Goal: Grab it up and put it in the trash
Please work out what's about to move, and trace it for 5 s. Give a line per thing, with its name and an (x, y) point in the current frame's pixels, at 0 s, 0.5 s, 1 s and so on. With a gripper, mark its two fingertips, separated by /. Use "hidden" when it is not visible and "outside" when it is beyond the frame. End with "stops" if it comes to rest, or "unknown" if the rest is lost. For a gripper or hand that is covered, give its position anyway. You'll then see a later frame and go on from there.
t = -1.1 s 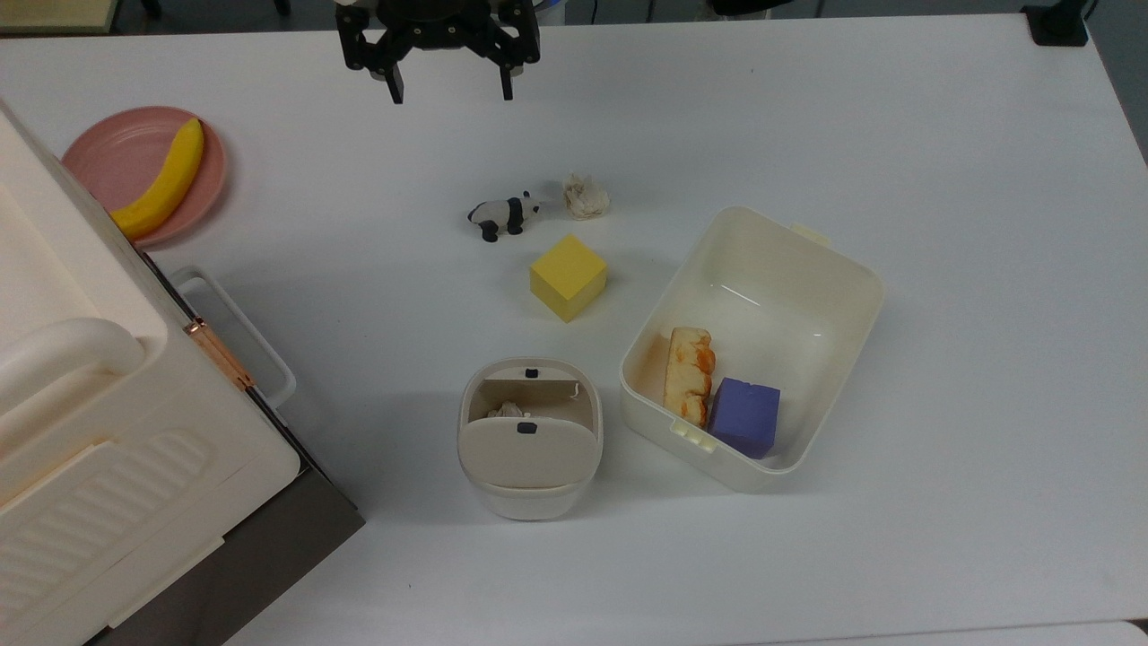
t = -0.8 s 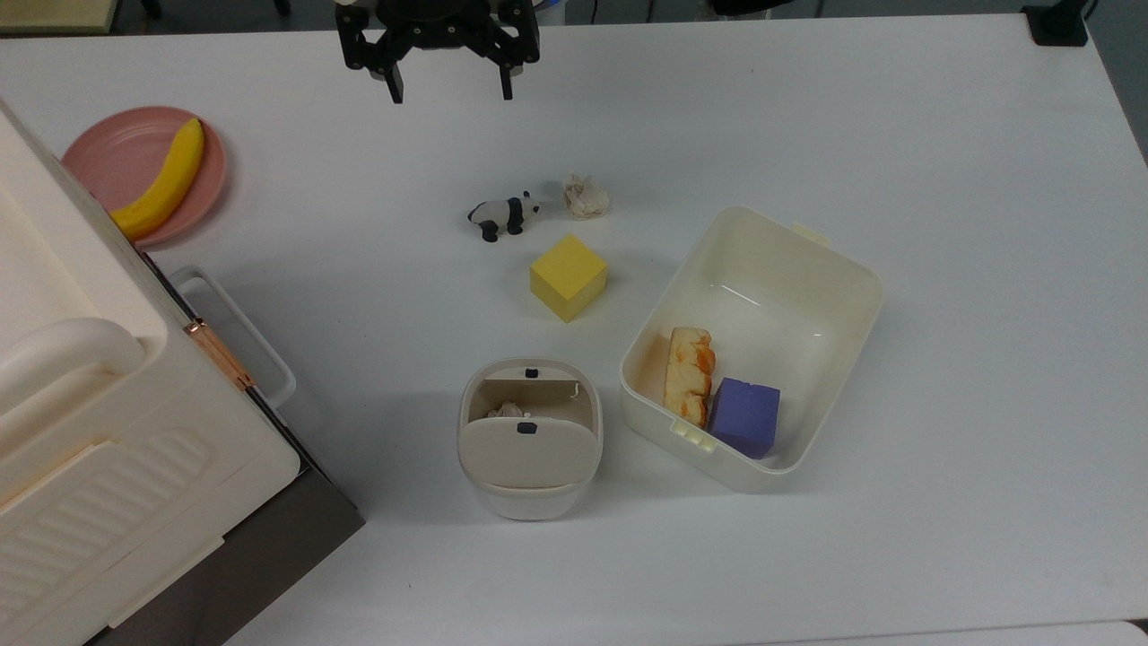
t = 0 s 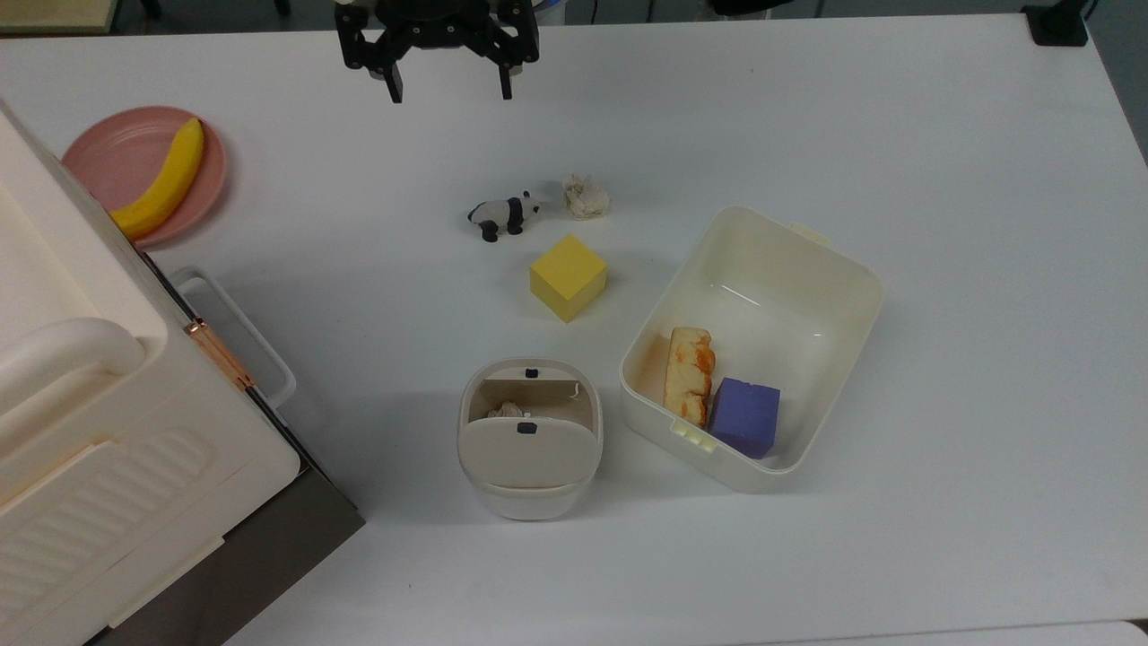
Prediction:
crumpled white paper ball: (585, 197) (585, 197) (585, 197) (585, 197) (585, 197) (585, 197) (585, 197) (593, 193) (593, 198) (557, 278) (524, 373)
gripper: (402, 96)/(502, 92) (407, 98)/(507, 92) (432, 111)/(527, 102) (460, 133)/(548, 116) (530, 144)/(605, 121) (553, 177)/(617, 152) (564, 203)/(611, 181) (585, 194)/(588, 193) (586, 175)/(589, 174) (549, 271)/(552, 270) (512, 368)/(515, 368)

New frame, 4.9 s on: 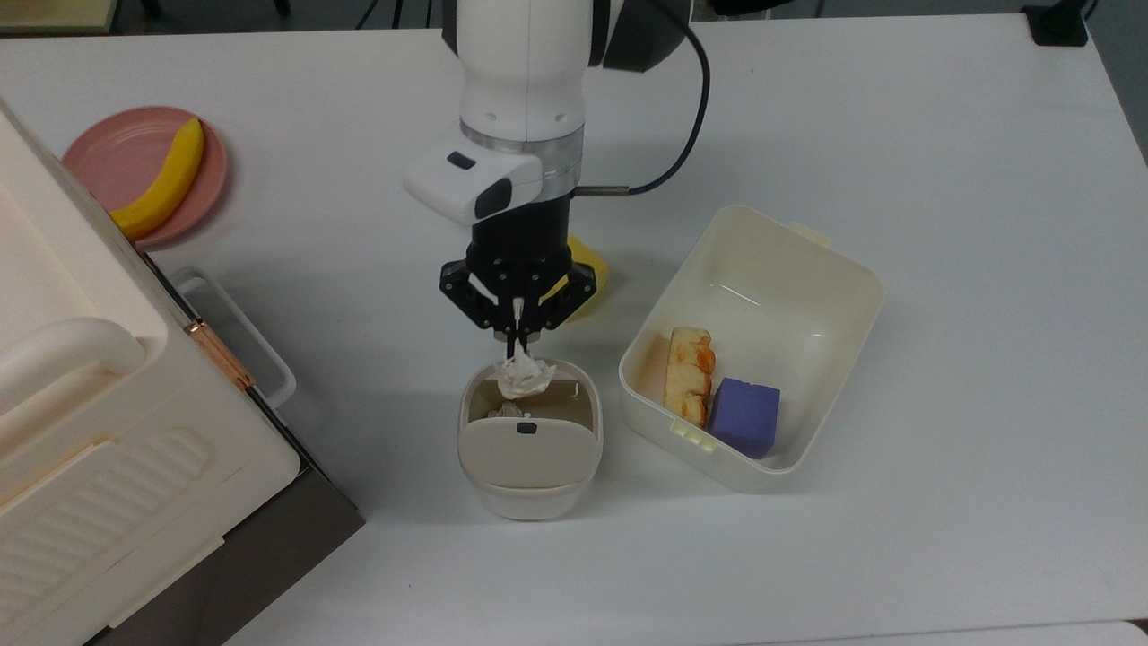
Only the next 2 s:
gripper: (518, 357)/(522, 357) (491, 375)/(544, 378) (451, 286)/(552, 299) (416, 152)/(514, 159) (393, 123)/(490, 131)

